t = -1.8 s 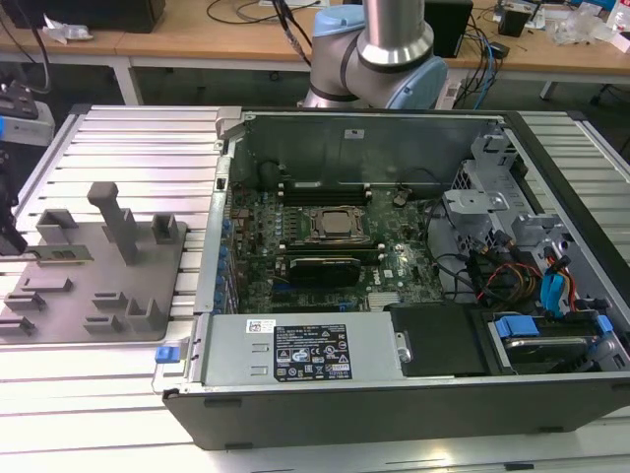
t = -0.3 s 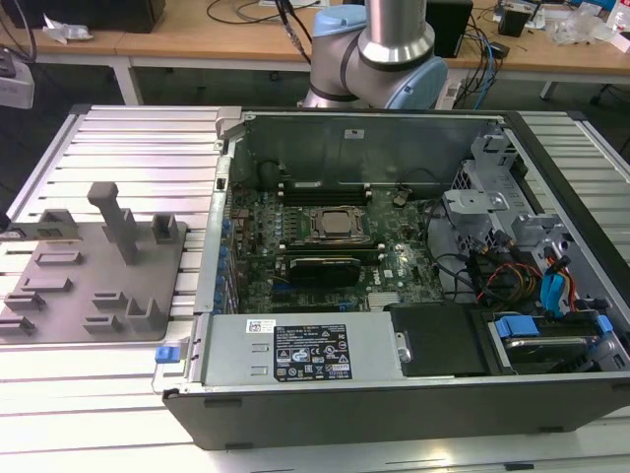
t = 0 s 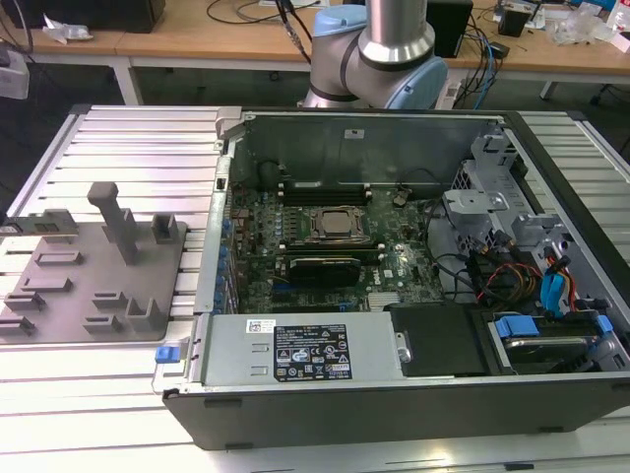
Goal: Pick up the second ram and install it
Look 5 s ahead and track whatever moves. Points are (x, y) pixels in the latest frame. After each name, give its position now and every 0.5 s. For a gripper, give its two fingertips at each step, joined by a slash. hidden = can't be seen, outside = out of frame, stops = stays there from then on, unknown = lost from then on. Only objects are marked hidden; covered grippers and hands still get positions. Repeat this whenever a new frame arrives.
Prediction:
green RAM stick: (13, 227) (8, 219) (4, 211) (2, 203) (1, 190) (0, 182) (0, 178) (0, 178) (4, 178) (12, 178) (19, 178)

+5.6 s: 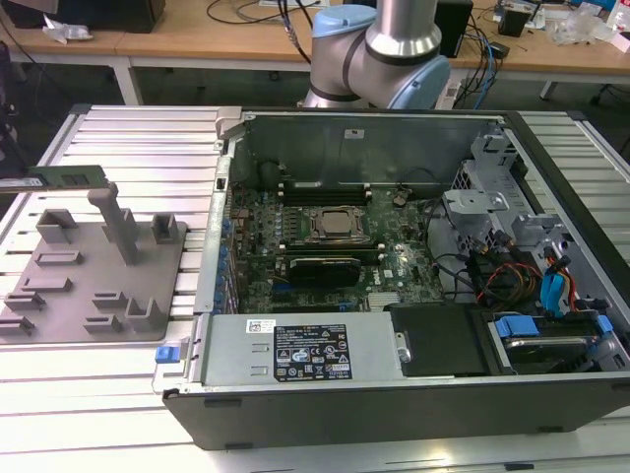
green RAM stick: (28, 178) (39, 178) (51, 178) (60, 178) (71, 178) (81, 178) (91, 178) (104, 178) (123, 178) (143, 178) (163, 178)
gripper: (15, 201)/(15, 201) (27, 201)/(27, 201) (36, 201)/(36, 201) (47, 200)/(47, 200) (61, 200)/(61, 200) (70, 200)/(70, 200) (77, 200)/(77, 200) (90, 199)/(90, 199) (102, 199)/(102, 199) (126, 199)/(126, 199) (148, 198)/(148, 198)

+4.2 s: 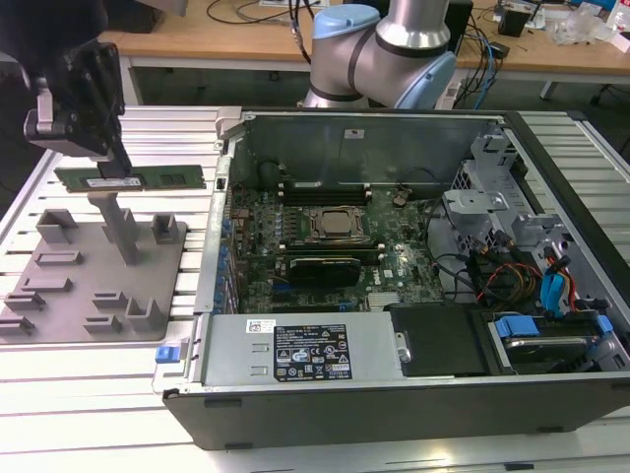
green RAM stick: (131, 178) (151, 178) (169, 178) (184, 178) (203, 178) (228, 180) (255, 184) (278, 190) (291, 196) (297, 200) (304, 204)
gripper: (113, 199)/(113, 199) (136, 199)/(136, 199) (153, 198)/(153, 198) (164, 198)/(164, 198) (190, 198)/(190, 198) (221, 199)/(221, 199) (243, 202)/(243, 202) (269, 209)/(269, 209) (277, 214)/(277, 214) (282, 219)/(282, 219) (288, 224)/(288, 224)

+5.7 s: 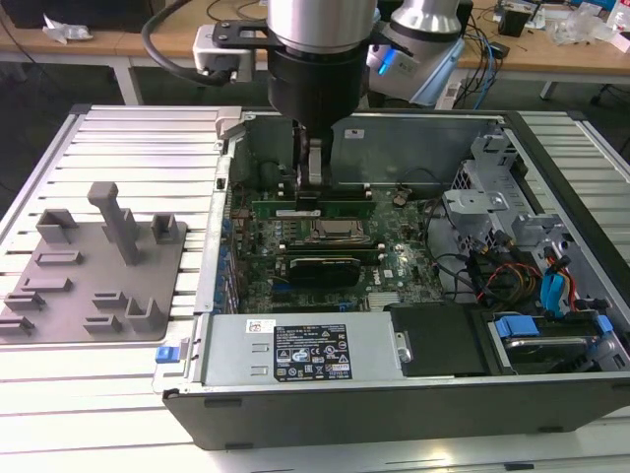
green RAM stick: (314, 210) (324, 208) (328, 205) (332, 204) (335, 205) (335, 207) (336, 208) (336, 210) (336, 212) stops
gripper: (302, 226)/(302, 226) (313, 224)/(313, 224) (315, 221)/(315, 221) (322, 219)/(322, 219) (325, 217)/(325, 217) (325, 219)/(325, 219) (324, 223)/(324, 223) (324, 226)/(324, 226) stops

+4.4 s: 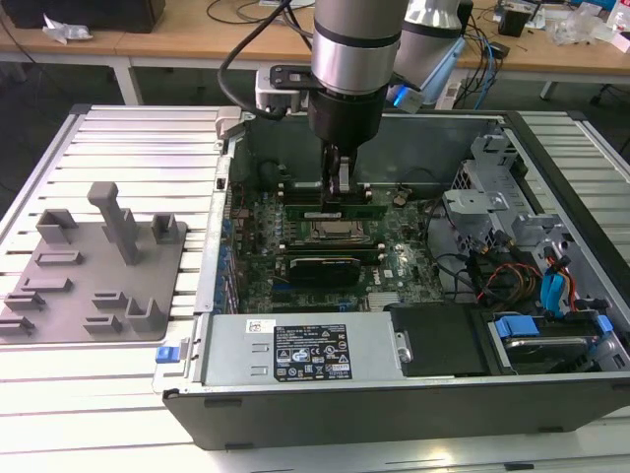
green RAM stick: (336, 213) (335, 216) (335, 218) (334, 221) (334, 224) (334, 226) (333, 229) (333, 232) (333, 234) stops
gripper: (324, 226)/(324, 226) (324, 228)/(324, 228) (323, 232)/(323, 232) (323, 235)/(323, 235) (323, 236)/(323, 236) (323, 239)/(323, 239) (322, 244)/(322, 244) (322, 246)/(322, 246) (321, 248)/(321, 248) stops

